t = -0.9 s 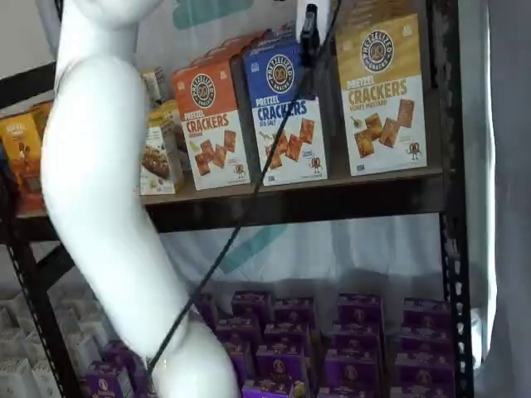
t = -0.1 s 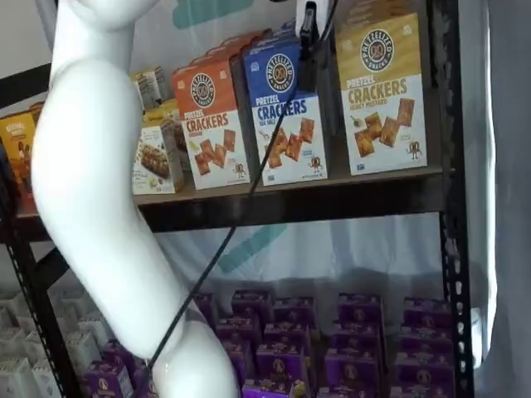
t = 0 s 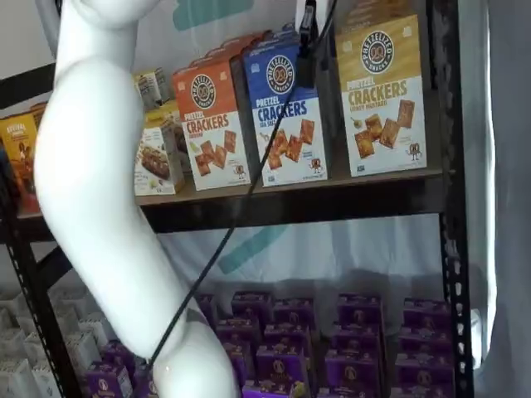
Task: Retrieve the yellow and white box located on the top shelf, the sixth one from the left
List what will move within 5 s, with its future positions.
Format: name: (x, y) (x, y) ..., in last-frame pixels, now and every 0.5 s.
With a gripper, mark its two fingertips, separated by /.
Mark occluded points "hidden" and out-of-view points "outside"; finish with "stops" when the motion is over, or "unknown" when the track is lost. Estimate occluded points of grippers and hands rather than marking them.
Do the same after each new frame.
black robot gripper: (304, 85)/(319, 79) (304, 61)/(319, 61) (319, 47)/(332, 51) (335, 49)/(347, 53) (344, 50)/(355, 55) (348, 51)/(358, 56) (352, 52)/(361, 57) (353, 54)/(362, 59) (355, 56)/(364, 61) stops

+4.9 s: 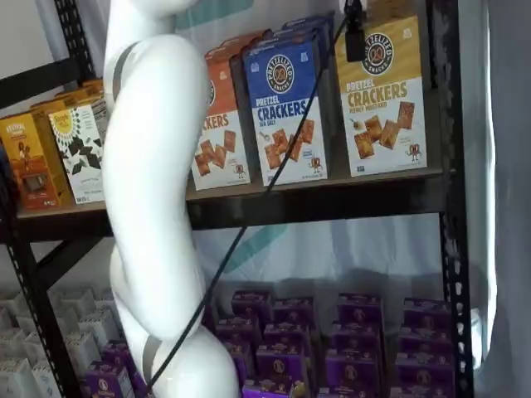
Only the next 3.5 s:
yellow and white pretzel cracker box: (382, 98) (381, 98) (381, 98) (380, 98) (376, 97) (373, 96) (373, 94) (363, 107)
black robot gripper: (356, 60)/(364, 64) (356, 59)/(363, 63) (357, 59)/(362, 62) (356, 58)/(361, 61) (354, 56)/(359, 59) (352, 54)/(357, 56) (351, 51)/(356, 54) (339, 62)/(345, 64)

